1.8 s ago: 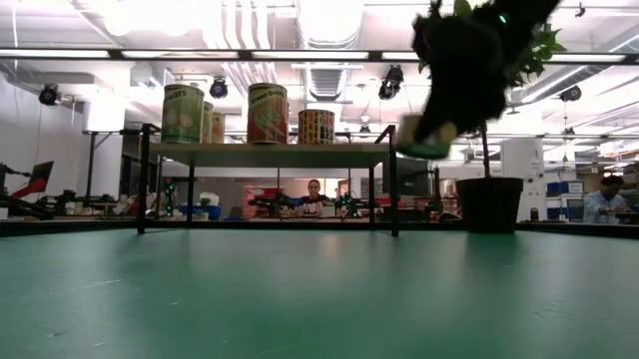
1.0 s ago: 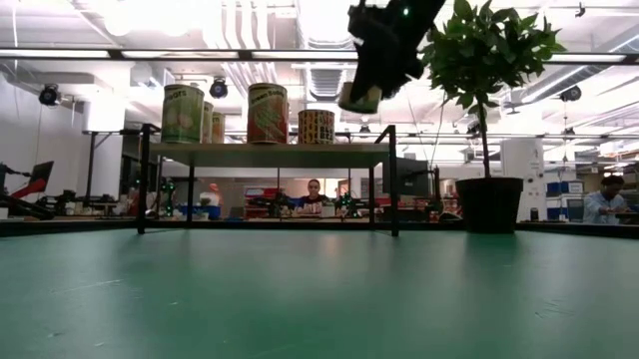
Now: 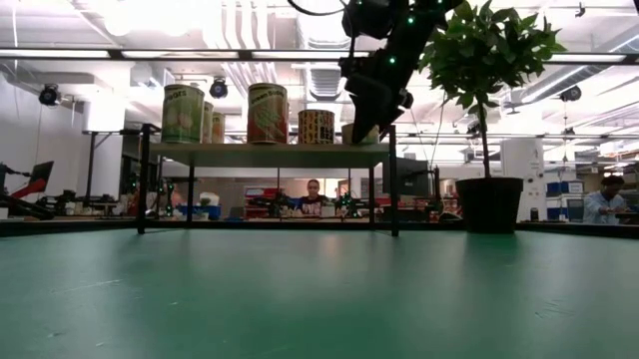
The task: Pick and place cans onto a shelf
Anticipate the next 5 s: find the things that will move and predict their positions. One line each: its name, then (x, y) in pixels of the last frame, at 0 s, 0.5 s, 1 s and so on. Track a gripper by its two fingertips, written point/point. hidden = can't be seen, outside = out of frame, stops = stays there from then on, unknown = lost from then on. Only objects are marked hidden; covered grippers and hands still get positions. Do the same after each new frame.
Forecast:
robot's right gripper: (352, 143)/(365, 142) (354, 133)/(366, 133) (345, 102)/(356, 106) (369, 123)/(371, 124) (366, 133)/(366, 133) (364, 125)/(364, 125) (346, 117)/(346, 117) (349, 130)/(350, 130) (352, 132)/(352, 132) (349, 119)/(349, 119) (370, 125)/(371, 125)

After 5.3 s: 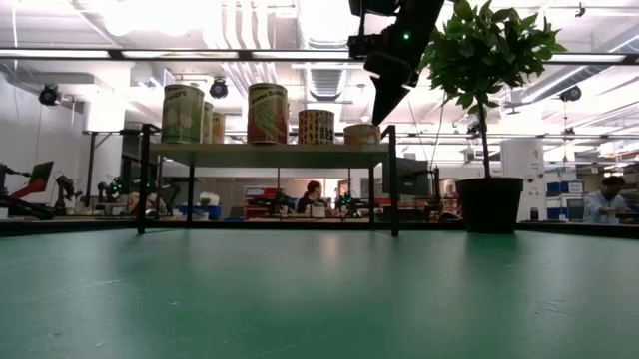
robot's right gripper: (372, 125)/(372, 125) (349, 113)/(349, 113) (344, 134)/(344, 134) (347, 133)/(347, 133) (344, 119)/(344, 119) (367, 126)/(367, 126) (369, 126)/(369, 126) (347, 126)/(347, 126) (347, 133)/(347, 132) (348, 123)/(348, 123) (366, 124)/(366, 124)

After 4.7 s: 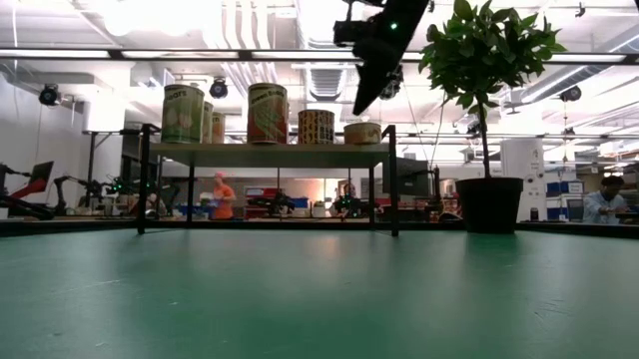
robot's left gripper: outside outside outside outside outside outside outside outside outside outside (122, 24)/(122, 24)
robot's right gripper: (351, 116)/(351, 116) (368, 125)/(368, 125) (353, 117)/(353, 116) (346, 132)/(346, 132) (347, 131)/(347, 131) (347, 120)/(347, 120) (341, 69)/(341, 69) (385, 52)/(385, 53) (438, 52)/(438, 52) (478, 58)/(478, 58) (505, 60)/(505, 60)

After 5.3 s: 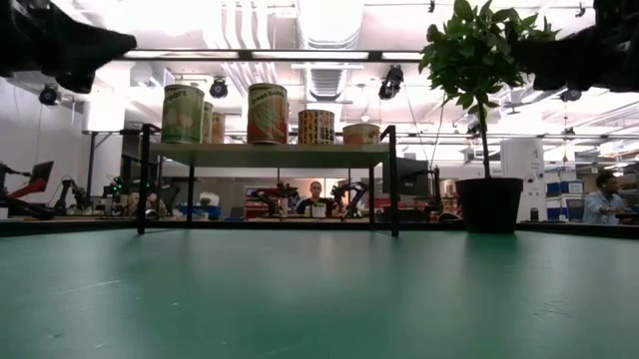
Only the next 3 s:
robot's left gripper: (133, 40)/(133, 40) (142, 59)/(142, 59) stops
robot's right gripper: (507, 62)/(507, 62) (507, 101)/(507, 101) stops

